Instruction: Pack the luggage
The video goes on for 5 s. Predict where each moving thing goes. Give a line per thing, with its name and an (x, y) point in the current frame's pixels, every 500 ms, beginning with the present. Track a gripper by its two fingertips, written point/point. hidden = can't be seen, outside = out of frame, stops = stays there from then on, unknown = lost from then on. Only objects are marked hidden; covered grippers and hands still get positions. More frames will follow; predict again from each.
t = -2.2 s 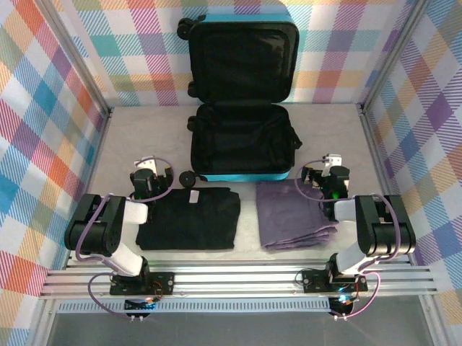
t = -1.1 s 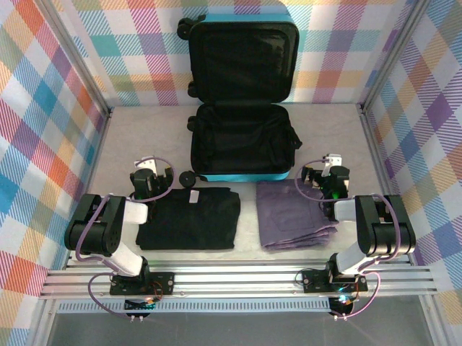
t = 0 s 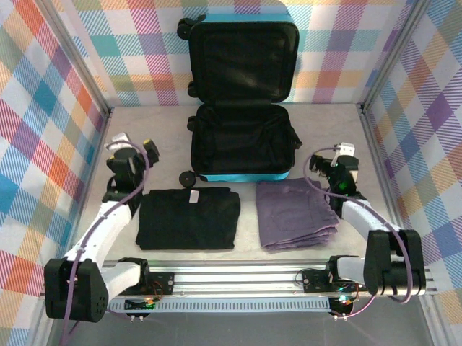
folded black trousers: (188, 219) (188, 219) (188, 219) (191, 219) (195, 219) (199, 219) (208, 218) (208, 218) (209, 218) (209, 216) (209, 207)
robot's left gripper: (121, 154)/(147, 143) (124, 200)/(147, 183) (138, 226)/(161, 209) (145, 229)/(167, 213) (146, 220)/(169, 205) (151, 217)/(174, 204) (153, 218)/(177, 206) (161, 223)/(184, 213) (170, 221)/(189, 214) (179, 217)/(179, 217) (177, 204)/(178, 203)
robot's right gripper: (318, 155)/(343, 160) (286, 156)/(310, 158) (243, 204)/(263, 203) (224, 219)/(242, 218) (224, 221)/(235, 220) (237, 221)/(237, 221) (250, 218)/(252, 218) (247, 219)/(254, 218) (243, 219)/(246, 219) (242, 218)/(243, 218) (236, 209)/(237, 209)

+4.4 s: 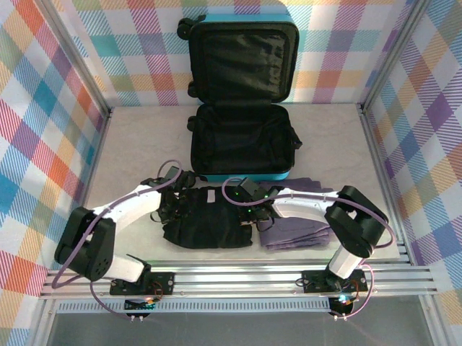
folded black trousers: (209, 218) (209, 209) (209, 199) (222, 174) (238, 150) (244, 143) stops
robot's left gripper: (181, 216)/(181, 216) (177, 207)/(178, 206) (177, 193)/(178, 193) (191, 167)/(192, 166) (211, 140)/(212, 140) (221, 134)/(222, 134) (218, 138)/(219, 138) (207, 138)/(223, 132) (211, 125)/(228, 119) (217, 129)/(233, 124) (216, 139)/(232, 134)
robot's right gripper: (242, 219)/(243, 219) (237, 211)/(238, 210) (238, 196)/(238, 196) (249, 166)/(250, 166) (261, 141)/(261, 141) (268, 129)/(268, 129) (267, 136)/(268, 136) (268, 135)/(275, 136) (269, 127)/(280, 128) (264, 125)/(277, 126) (254, 138)/(266, 140)

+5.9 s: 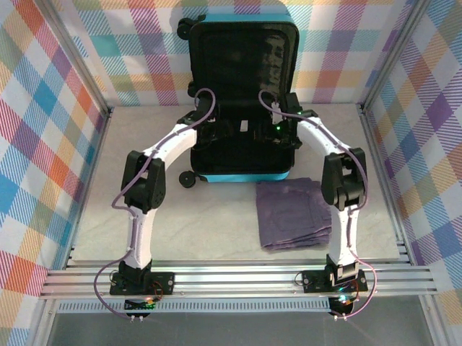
folded purple trousers: (296, 214) (290, 215) (284, 216) (263, 219) (244, 220) (244, 220) (244, 220) (244, 220) (244, 220) (241, 220) (238, 217)
robot's left gripper: (211, 135)/(227, 130) (197, 134)/(214, 128) (187, 187)/(205, 183) (180, 196)/(199, 191) (183, 204)/(202, 200) (193, 213)/(210, 209) (201, 218)/(218, 216) (202, 218)/(219, 217) (215, 217)/(231, 217) (221, 218)/(228, 218) (224, 214)/(226, 214)
robot's right gripper: (258, 137)/(270, 139) (274, 160)/(289, 161) (266, 212)/(281, 212) (226, 224)/(240, 223) (215, 225)/(230, 222) (253, 217)/(273, 217) (263, 222)/(285, 225) (260, 225)/(280, 227) (258, 225)/(279, 227) (253, 224)/(264, 226) (254, 224)/(257, 224)

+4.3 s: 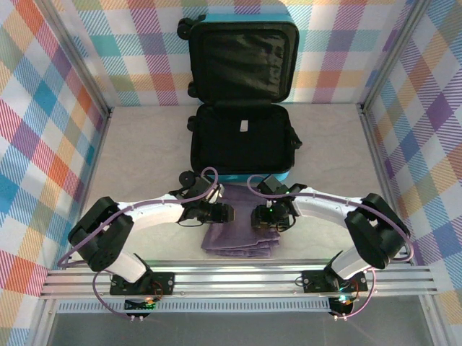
folded purple trousers: (243, 220) (239, 220) (238, 212) (240, 181) (240, 148) (240, 133) (240, 141) stops
robot's left gripper: (219, 218)/(232, 217) (224, 216)/(226, 216) (226, 204)/(228, 205) (229, 175)/(231, 175) (228, 136)/(230, 136) (226, 127)/(227, 127) (225, 133)/(227, 133) (223, 137)/(226, 136) (215, 135)/(227, 132) (214, 120)/(227, 117) (223, 128)/(237, 126)
robot's right gripper: (254, 225)/(270, 226) (254, 224)/(257, 225) (251, 214)/(254, 214) (253, 179)/(256, 179) (253, 142)/(257, 142) (253, 131)/(256, 131) (254, 139)/(257, 140) (258, 140)/(261, 141) (255, 138)/(267, 139) (257, 128)/(274, 129) (260, 126)/(272, 127)

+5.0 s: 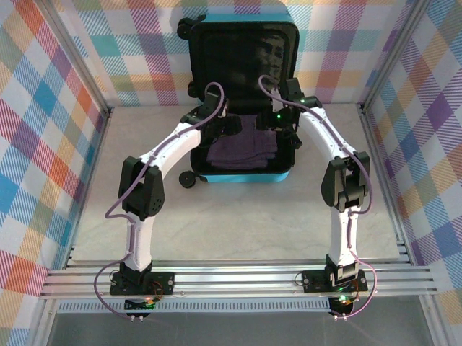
robot's left gripper: (223, 128)/(237, 126) (223, 133)/(236, 131) (218, 139)/(231, 136) (218, 140)/(230, 137) (213, 142)/(226, 140) (215, 150)/(227, 148) (217, 152)/(230, 150) (218, 154)/(231, 152) (215, 151)/(228, 149) (204, 142)/(218, 140) (193, 145)/(208, 144)
robot's right gripper: (260, 126)/(272, 127) (255, 130)/(263, 131) (255, 137)/(262, 138) (255, 137)/(262, 139) (257, 139)/(264, 140) (252, 148)/(259, 149) (248, 123)/(255, 124) (247, 133)/(254, 134) (247, 130)/(255, 131) (260, 113)/(269, 115) (297, 134)/(308, 141)

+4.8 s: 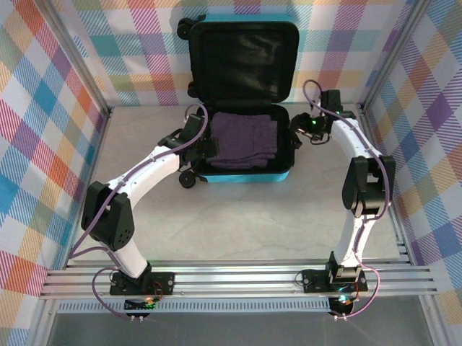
black suitcase strap: (295, 138) (294, 139) (293, 139) (293, 139) (290, 137) (281, 133) (280, 135) stops
robot's left gripper: (199, 148)/(214, 146) (186, 144)/(202, 143) (178, 147)/(194, 145) (176, 149)/(192, 147) (175, 150)/(191, 147) (175, 151)/(191, 149) (175, 151)/(191, 149) (173, 153)/(189, 151) (180, 157)/(194, 155) (185, 158)/(197, 156) (189, 158)/(197, 157)
robot's right gripper: (291, 127)/(301, 132) (295, 137)/(306, 144) (294, 143)/(301, 150) (296, 143)/(296, 143) (299, 136)/(299, 137) (274, 129)/(276, 130) (273, 126)/(281, 128) (286, 102)/(296, 105) (287, 72)/(298, 75) (285, 63)/(299, 65) (291, 57)/(293, 57)

